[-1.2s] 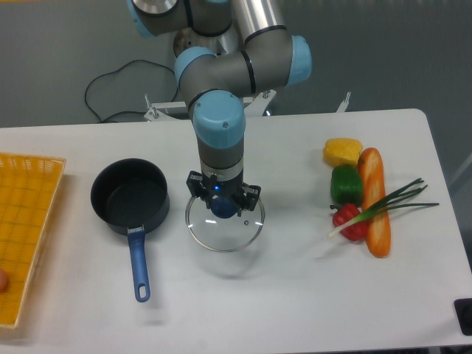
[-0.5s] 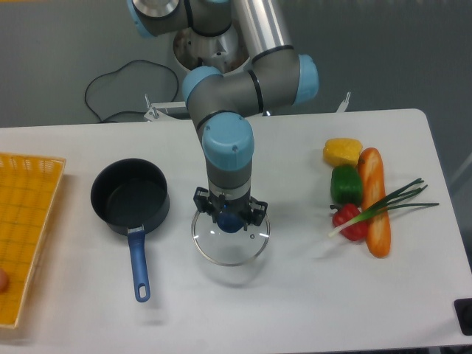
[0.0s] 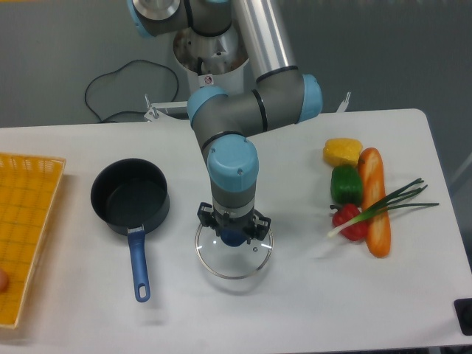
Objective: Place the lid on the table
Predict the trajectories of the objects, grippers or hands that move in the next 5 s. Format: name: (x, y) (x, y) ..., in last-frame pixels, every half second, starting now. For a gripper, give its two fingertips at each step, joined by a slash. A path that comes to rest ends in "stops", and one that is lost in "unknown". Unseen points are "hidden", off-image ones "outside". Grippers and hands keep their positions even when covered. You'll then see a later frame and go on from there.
glass lid with blue knob: (234, 246) (235, 257) (237, 266) (234, 267) stops
gripper: (247, 240)/(223, 234) (249, 251)/(224, 245) (250, 261)/(226, 255) (247, 263)/(223, 257) (245, 263)/(221, 257) (245, 264)/(221, 257) (245, 265)/(222, 258) (246, 266)/(220, 259) (247, 266)/(220, 259) (247, 267)/(218, 259) (251, 269)/(214, 258)

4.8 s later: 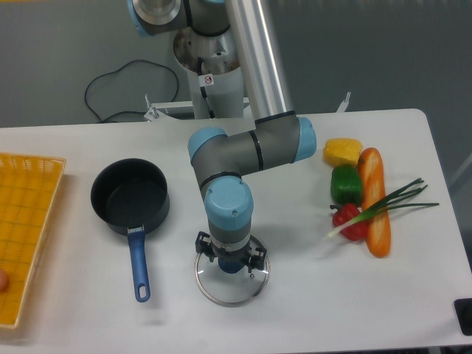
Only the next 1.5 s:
gripper: (250, 268)/(215, 258) (253, 267)/(215, 256) (275, 254)/(234, 246) (315, 238)/(274, 227)

